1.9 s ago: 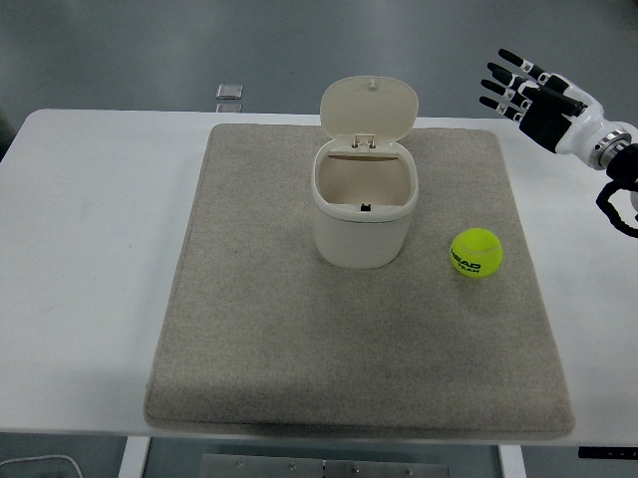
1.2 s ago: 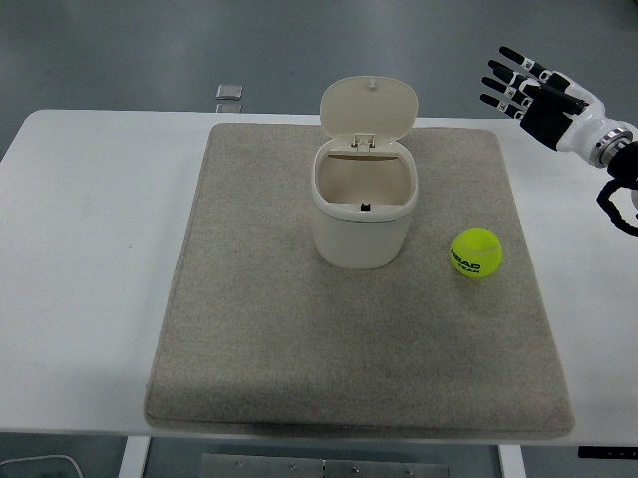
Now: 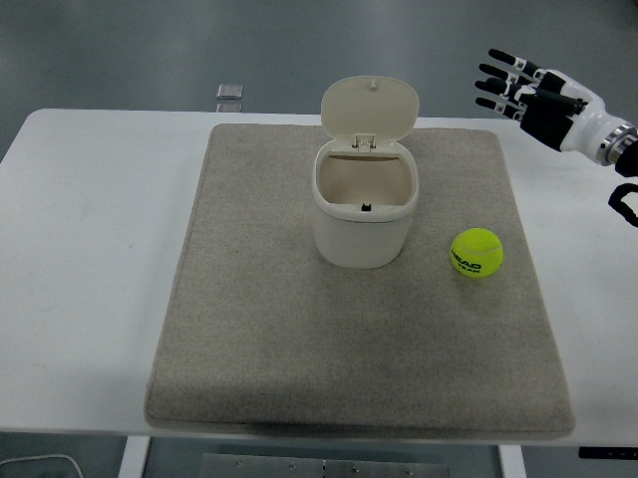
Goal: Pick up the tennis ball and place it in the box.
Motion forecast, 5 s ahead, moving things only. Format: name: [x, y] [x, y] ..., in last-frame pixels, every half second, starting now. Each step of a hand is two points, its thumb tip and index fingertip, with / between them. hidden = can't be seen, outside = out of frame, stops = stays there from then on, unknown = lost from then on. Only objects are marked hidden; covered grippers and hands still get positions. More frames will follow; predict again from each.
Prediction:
black and white robot hand: [520, 98]/[489, 52] [554, 104]/[519, 53] [560, 115]/[557, 65] [581, 146]/[569, 82] [525, 219]/[498, 153] [497, 252]/[466, 186] [495, 260]/[461, 196] [484, 274]/[449, 211] [479, 281]/[444, 220] [479, 280]/[447, 229] [478, 272]/[448, 229]

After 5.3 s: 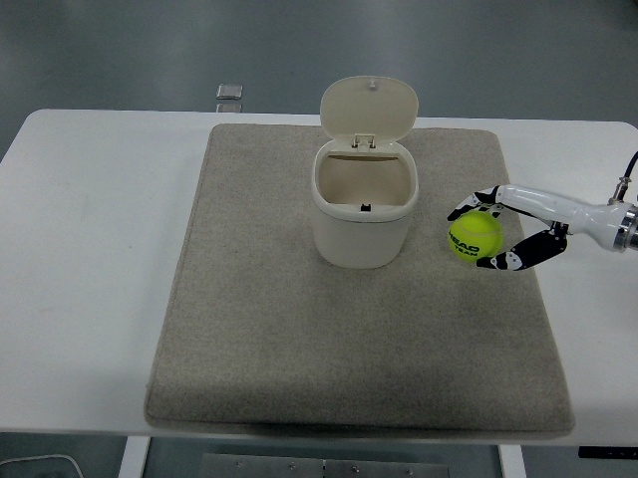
yellow tennis ball: [476, 237] [473, 199] [431, 176] [379, 156] [376, 156] [381, 160] [380, 194] [380, 202] stops
black and white robot hand: [477, 263]/[448, 219] [476, 228]/[444, 181] [433, 205]/[401, 156] [380, 186]/[349, 134] [376, 186]/[346, 133] [380, 189]/[353, 138] [398, 199]/[361, 132] [442, 176]/[413, 109] [484, 144]/[472, 85] [505, 118]/[498, 76] [527, 111]/[501, 77]

